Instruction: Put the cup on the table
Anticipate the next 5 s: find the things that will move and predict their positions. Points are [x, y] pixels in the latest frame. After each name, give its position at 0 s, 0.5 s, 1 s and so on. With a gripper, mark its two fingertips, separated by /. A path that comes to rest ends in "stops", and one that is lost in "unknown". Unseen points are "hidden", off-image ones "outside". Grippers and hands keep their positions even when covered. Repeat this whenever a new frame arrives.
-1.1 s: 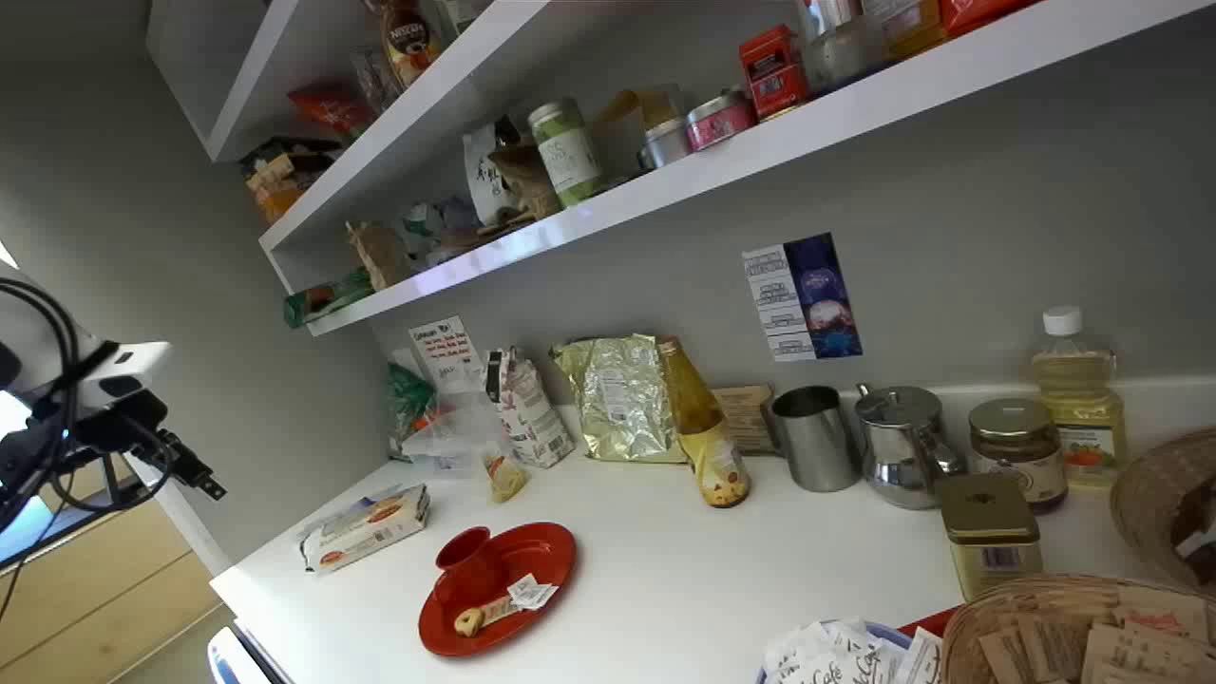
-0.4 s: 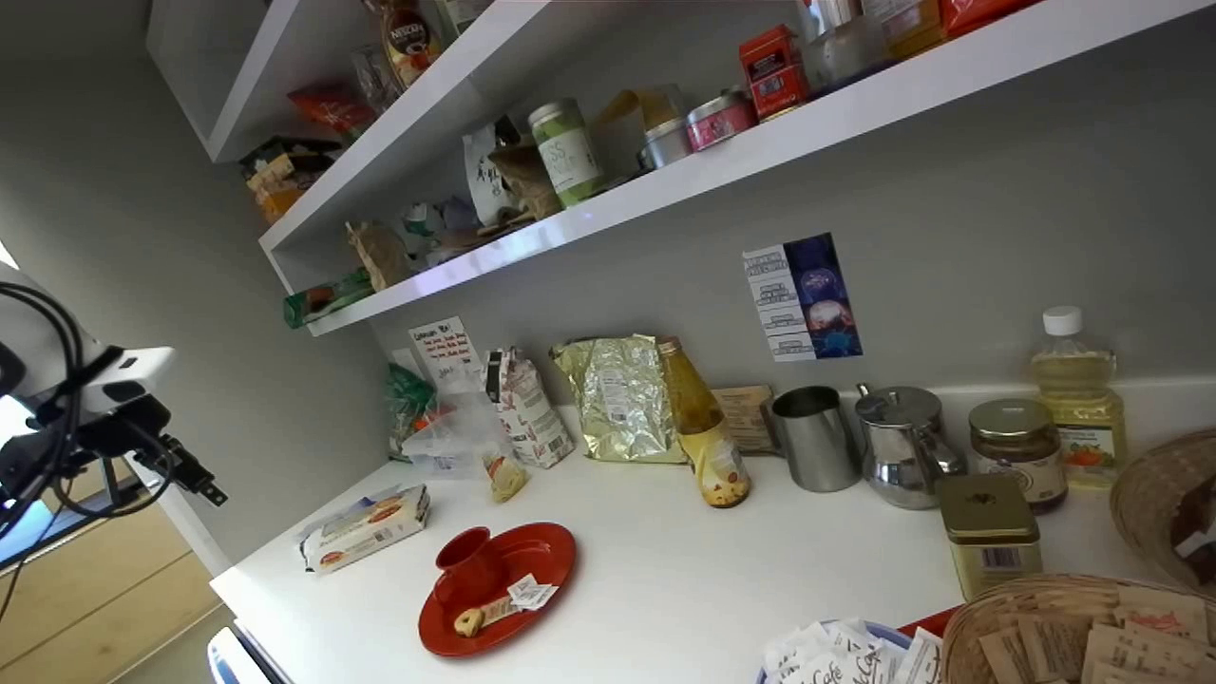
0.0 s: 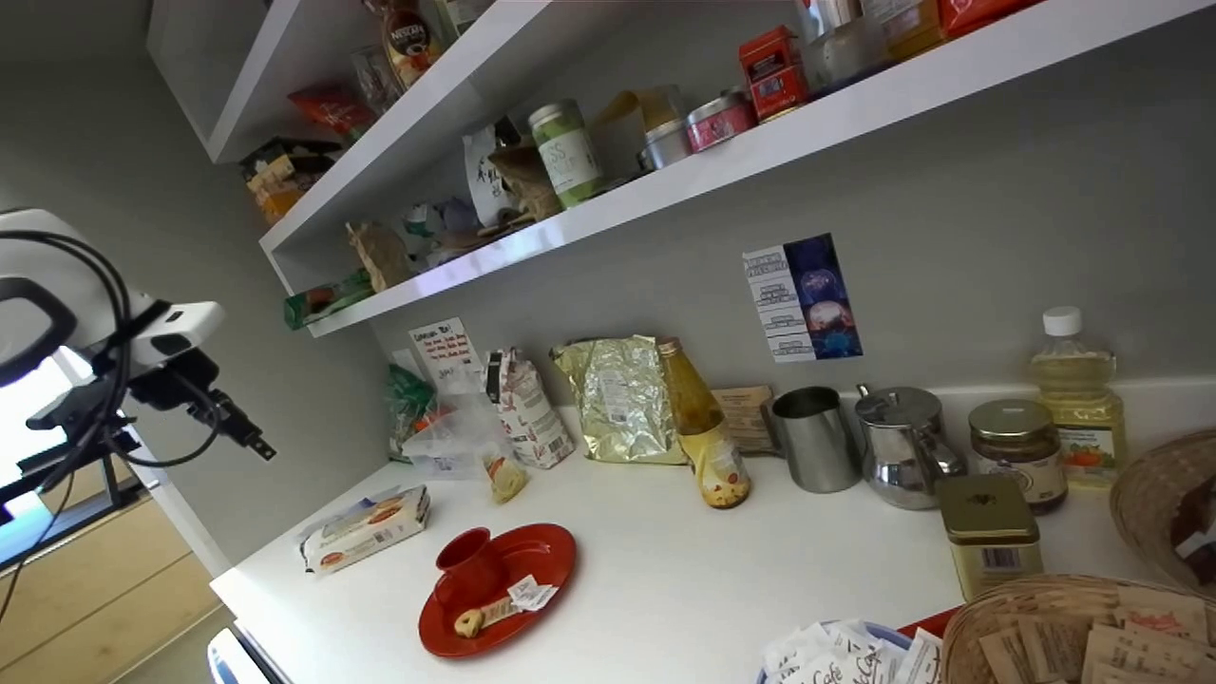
red cup: [471, 566] [471, 566] [471, 566] [471, 566] [471, 566] [471, 566] [469, 567] [466, 570] [462, 565] [450, 515] [449, 498]
gripper: [275, 456]/[251, 440] [372, 473]/[352, 455] [401, 541]/[382, 519] [434, 545]/[417, 522] [466, 536]/[446, 515] [477, 567]/[458, 544] [477, 582]/[458, 559] [473, 593]/[463, 579] [468, 581]/[467, 579] [458, 533]/[456, 531] [450, 498]/[448, 496]

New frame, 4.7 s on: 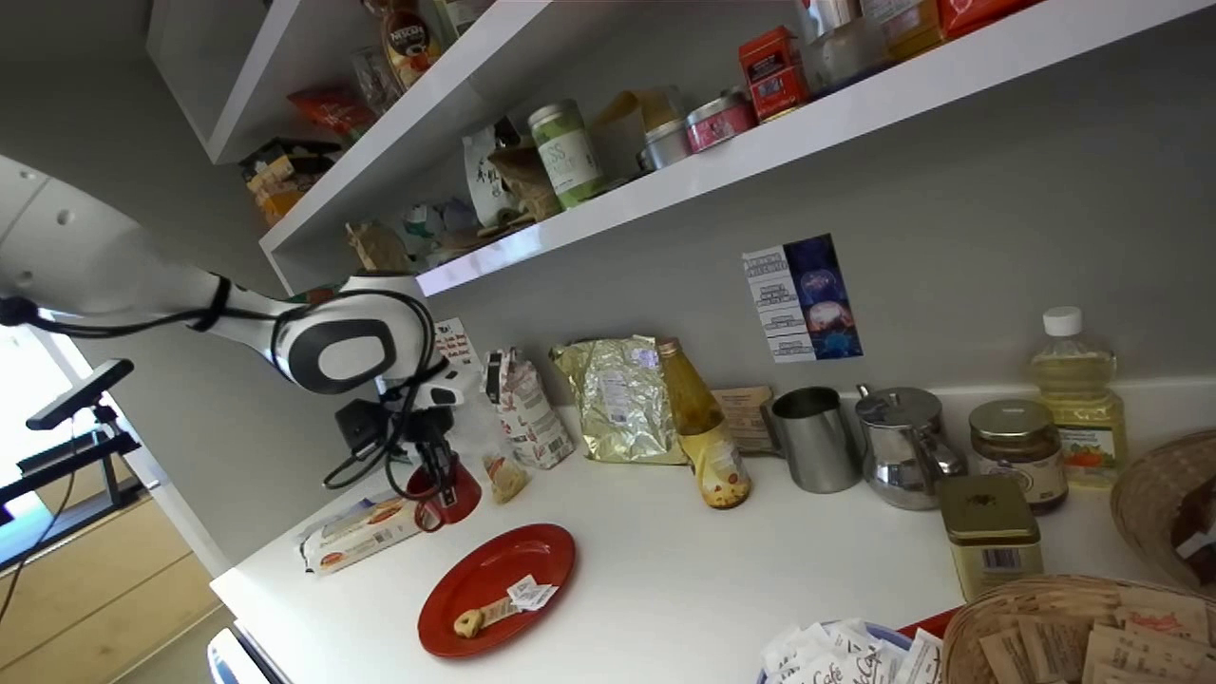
red cup: [445, 492] [453, 503] [481, 559] [498, 604] [492, 622] [486, 640] [479, 657] [474, 667] stops
gripper: [451, 508]/[450, 506] [456, 518]/[455, 515] [477, 601]/[477, 597] [492, 646]/[493, 640] [480, 661]/[481, 654] outside/[470, 678] outside outside outside outside/[464, 679] outside/[462, 634]

